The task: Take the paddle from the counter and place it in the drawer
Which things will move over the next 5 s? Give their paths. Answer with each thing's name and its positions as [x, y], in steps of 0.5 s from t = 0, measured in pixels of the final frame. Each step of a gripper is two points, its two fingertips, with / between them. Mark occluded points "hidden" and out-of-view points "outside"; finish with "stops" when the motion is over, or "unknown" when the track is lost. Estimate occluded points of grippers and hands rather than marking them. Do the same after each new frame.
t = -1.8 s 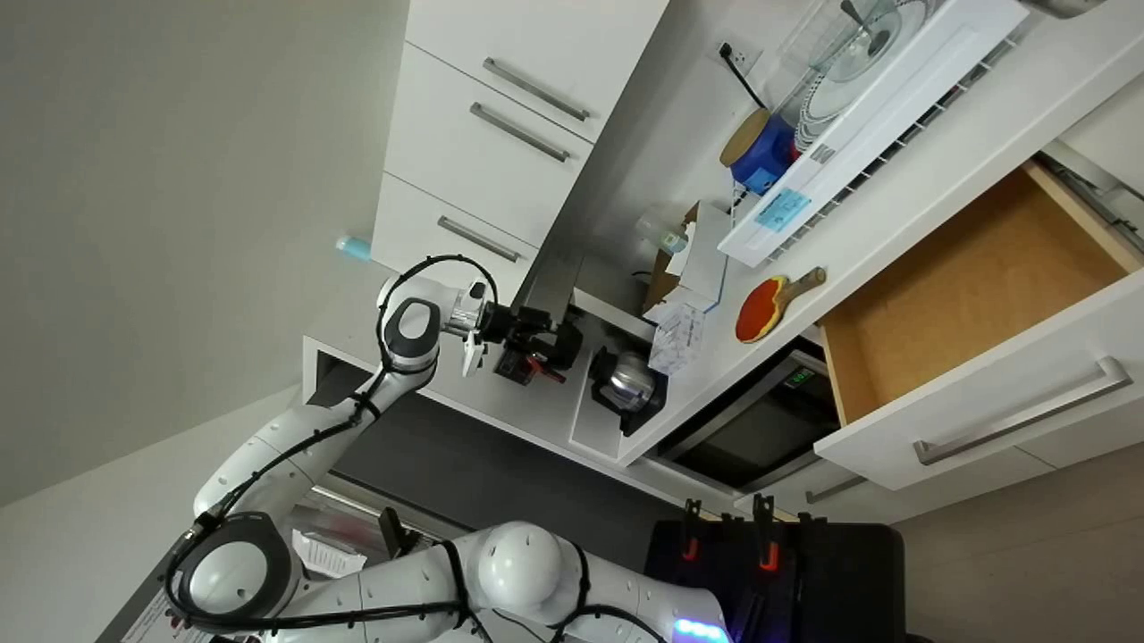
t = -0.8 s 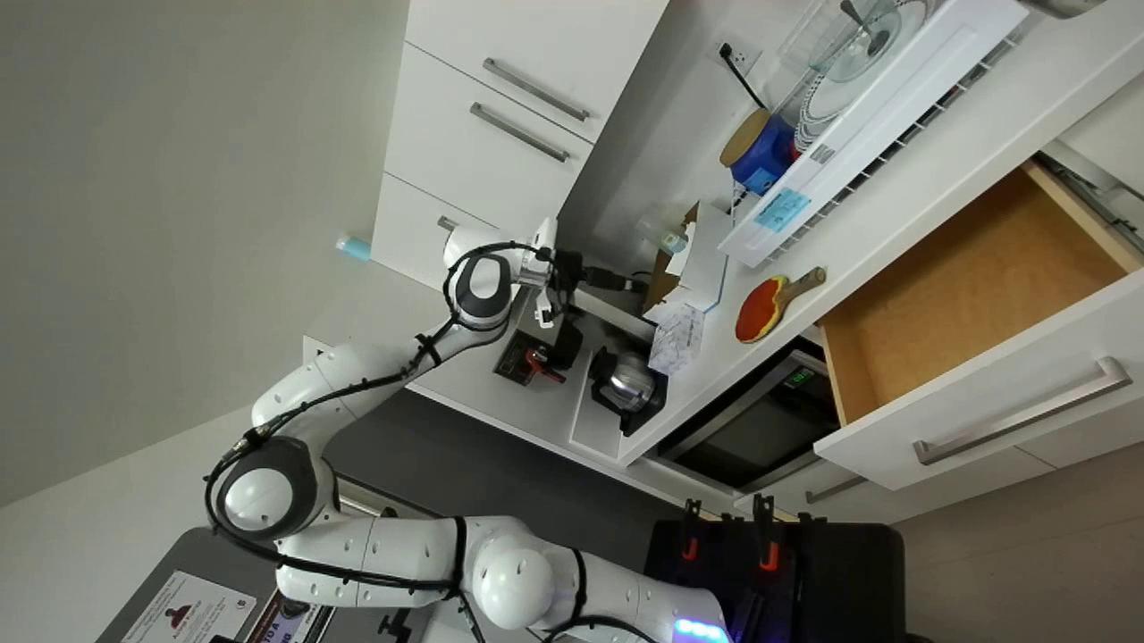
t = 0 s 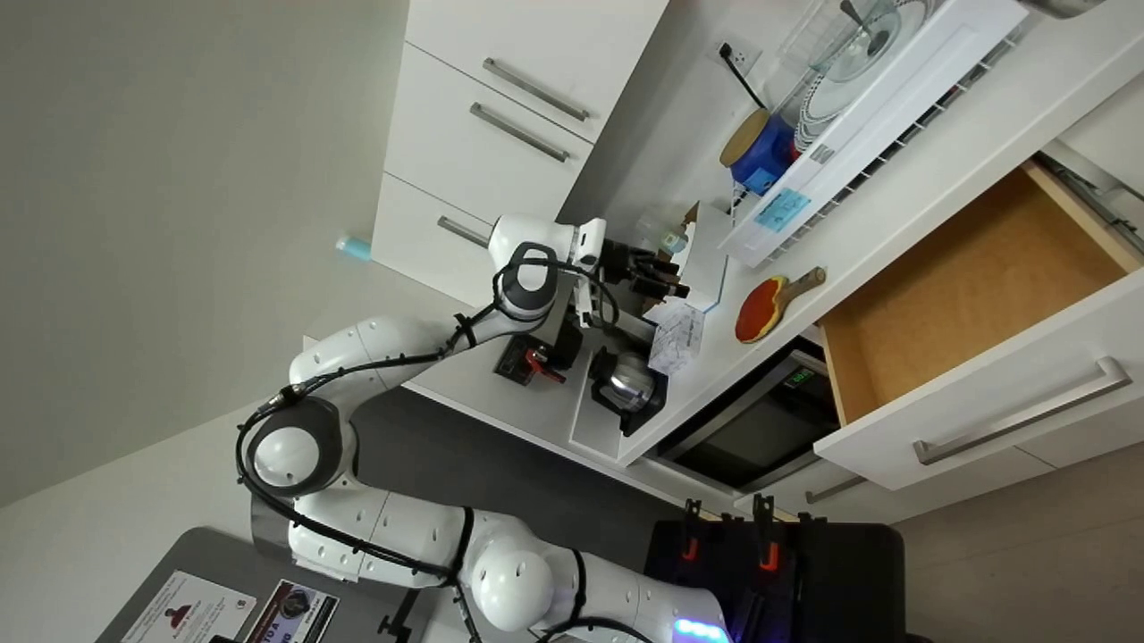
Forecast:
red table tennis paddle: [774, 304] [774, 304] [774, 304] [774, 304] [774, 304] [774, 304] [774, 303] [775, 296] [776, 287] [776, 281] [776, 275]
gripper: [687, 291]/[677, 271] [702, 297]/[700, 264] [731, 298]/[739, 258] [755, 305]/[763, 266] [761, 304]/[764, 268] [769, 304]/[772, 268] [789, 296]/[790, 261] [800, 285]/[801, 262] [804, 277]/[804, 265] [804, 269]/[805, 256] [802, 263]/[803, 250]

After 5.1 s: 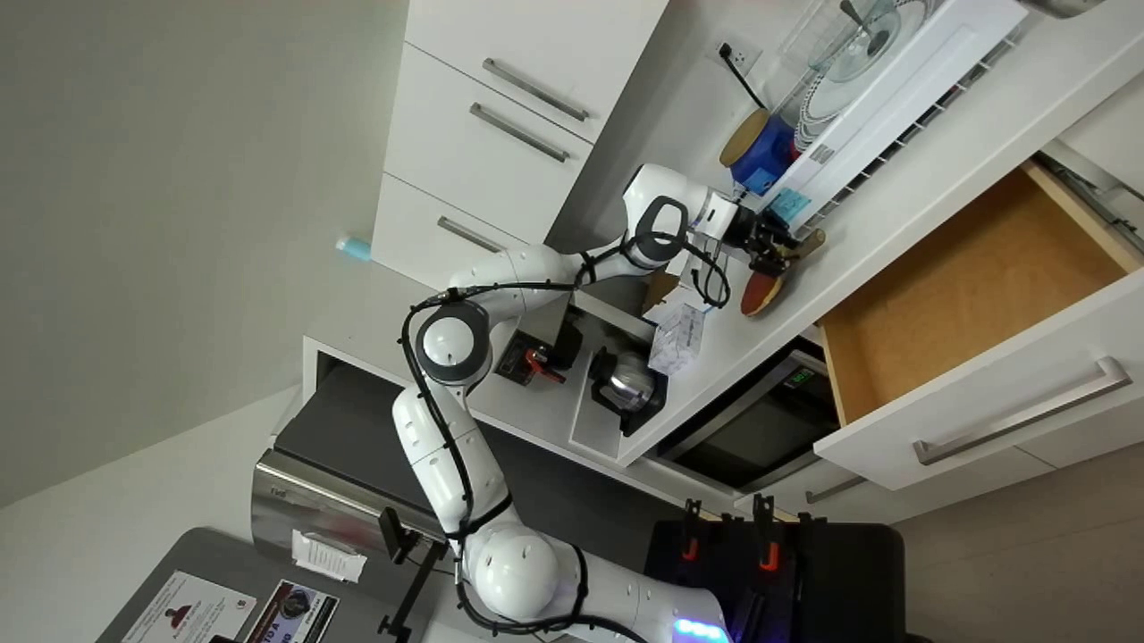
red table tennis paddle: [776, 273] [787, 279] [799, 284] [816, 298] [832, 312] [847, 323] [851, 323] [888, 326] [917, 328] [936, 329] [949, 331]
gripper: [803, 262]/[804, 250] [820, 262]/[819, 249] [839, 266]/[837, 254] [859, 278]/[855, 265] [885, 299]/[879, 286] [903, 304]/[897, 290] [907, 305]/[901, 292] [951, 301]/[943, 288] [981, 309]/[973, 294] [1000, 309]/[992, 294] [1012, 313]/[1004, 298]

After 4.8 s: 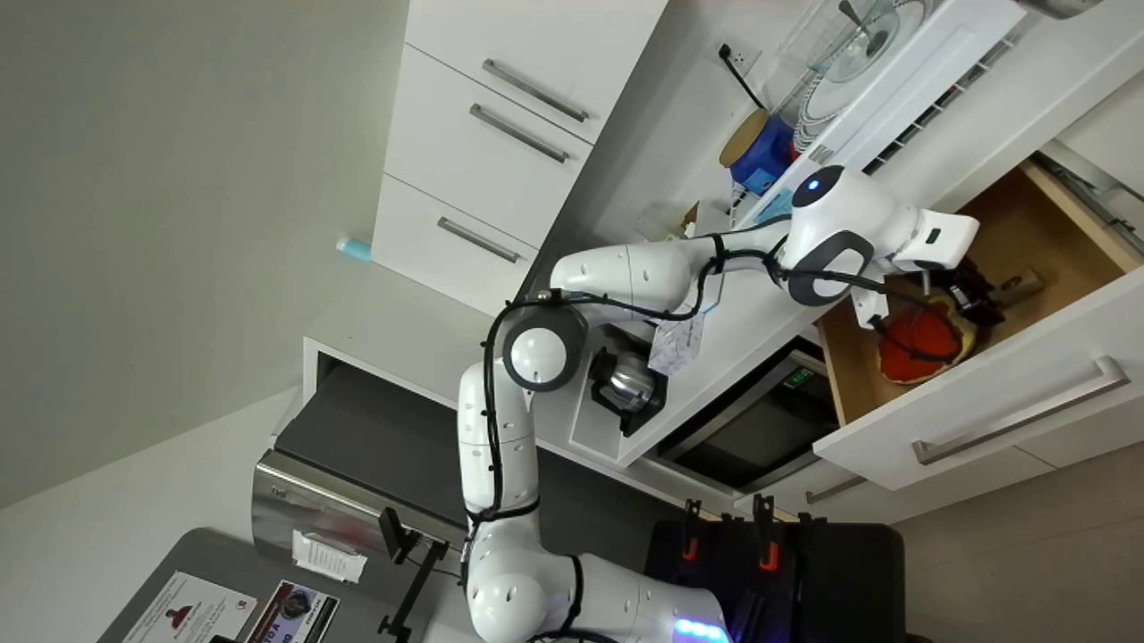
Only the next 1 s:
gripper: [1007, 312]/[998, 297] [1017, 313]/[1004, 291] [1002, 294]/[978, 253]

